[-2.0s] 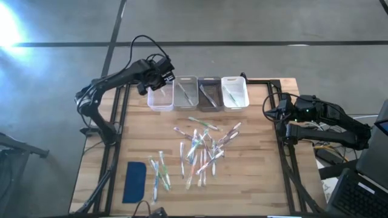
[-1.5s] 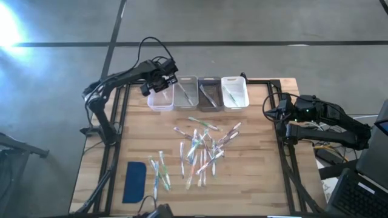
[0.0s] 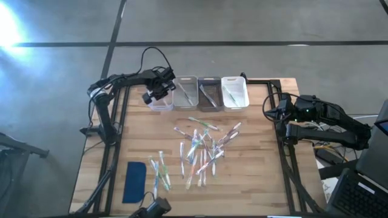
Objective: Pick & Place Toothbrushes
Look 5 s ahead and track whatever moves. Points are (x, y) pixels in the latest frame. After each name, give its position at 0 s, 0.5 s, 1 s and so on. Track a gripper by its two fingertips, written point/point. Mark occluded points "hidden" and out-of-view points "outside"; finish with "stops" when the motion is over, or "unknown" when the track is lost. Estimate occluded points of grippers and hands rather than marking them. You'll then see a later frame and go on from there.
robot's left gripper: (162, 97)/(162, 97) (162, 97)/(163, 96) (163, 94)/(166, 92) (160, 79)/(162, 78) (159, 55)/(161, 54) (161, 52)/(163, 53) (159, 63)/(159, 66) (154, 72)/(155, 75) (159, 74)/(160, 76) (149, 84)/(150, 86) (144, 91)/(145, 93)
robot's right gripper: (264, 114)/(264, 114) (264, 114)/(264, 114) (264, 114)/(264, 114) (264, 114)/(264, 114) (264, 114)/(264, 114) (264, 114)/(264, 114) (264, 114)/(264, 114) (264, 114)/(264, 114) (264, 114)/(264, 114) (263, 113)/(263, 112) (265, 90)/(265, 90)

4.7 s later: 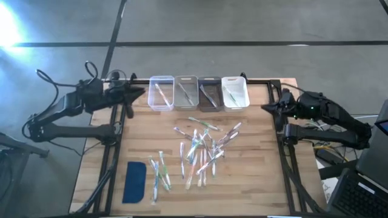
robot's right gripper: (261, 106)/(261, 106) (273, 81)/(273, 81) (277, 72)/(277, 72) (252, 83)/(252, 83) (236, 88)/(236, 88) (216, 108)/(216, 108) (215, 123)/(215, 123) (209, 121)/(211, 118) (197, 126)/(201, 122) (198, 126)/(202, 121) (204, 125)/(208, 119)

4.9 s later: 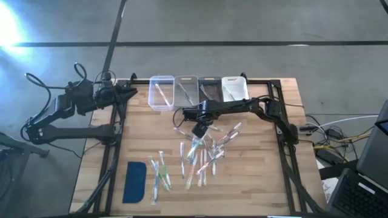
green wrapped toothbrush: (204, 124) (204, 124) (204, 125) (203, 125) (202, 122) (201, 114) (209, 102) (223, 90) (232, 83) (235, 85) (235, 89)
robot's right gripper: (203, 125)/(208, 119) (204, 129)/(207, 124) (204, 128)/(207, 123) (205, 127)/(206, 125) (204, 124)/(204, 124) (202, 116)/(202, 116) (213, 103)/(214, 103) (230, 91)/(230, 91) (238, 87)/(238, 87) (237, 92)/(238, 92) (237, 92)/(237, 92)

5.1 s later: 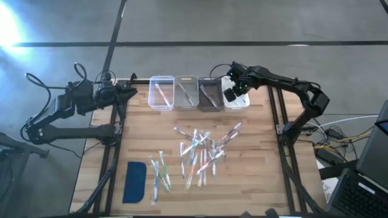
robot's right gripper: (236, 92)/(236, 92) (235, 95)/(236, 95) (235, 99)/(235, 98) (233, 100)/(234, 99) (232, 99)/(235, 97) (229, 93)/(234, 90) (232, 88)/(235, 85) (235, 84)/(237, 83) (243, 92)/(243, 91) (247, 98)/(247, 98) (254, 100)/(254, 100)

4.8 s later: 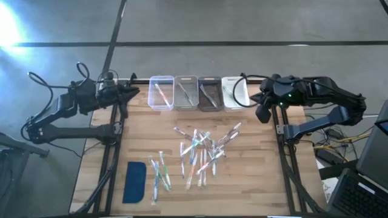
robot's left gripper: (146, 91)/(147, 92) (148, 91)/(149, 93) (149, 91)/(149, 93) (151, 89)/(154, 96) (150, 90)/(152, 97) (151, 76)/(157, 81) (170, 73)/(176, 77) (175, 95)/(182, 99) (175, 120)/(181, 124) (174, 124)/(180, 128) (174, 125)/(179, 130)
robot's right gripper: (252, 98)/(252, 98) (256, 100)/(256, 100) (259, 104)/(259, 104) (259, 102)/(259, 102) (259, 104)/(259, 104) stops

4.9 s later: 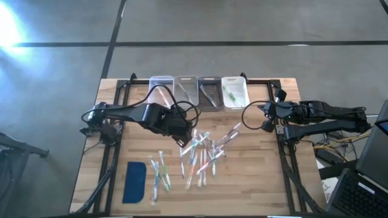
blue wrapped toothbrush: (156, 182) (156, 182) (156, 182) (156, 182) (156, 182) (156, 182) (156, 182) (156, 182) (156, 182) (157, 185) (169, 139)
robot's left gripper: (174, 125)/(180, 130) (173, 128)/(178, 133) (165, 153)/(171, 158) (147, 177)/(152, 179) (154, 184)/(159, 186) (152, 185)/(158, 186) (154, 184)/(160, 185) (154, 181)/(159, 182) (155, 181)/(158, 182) (159, 183)/(161, 183) (171, 136)/(172, 136)

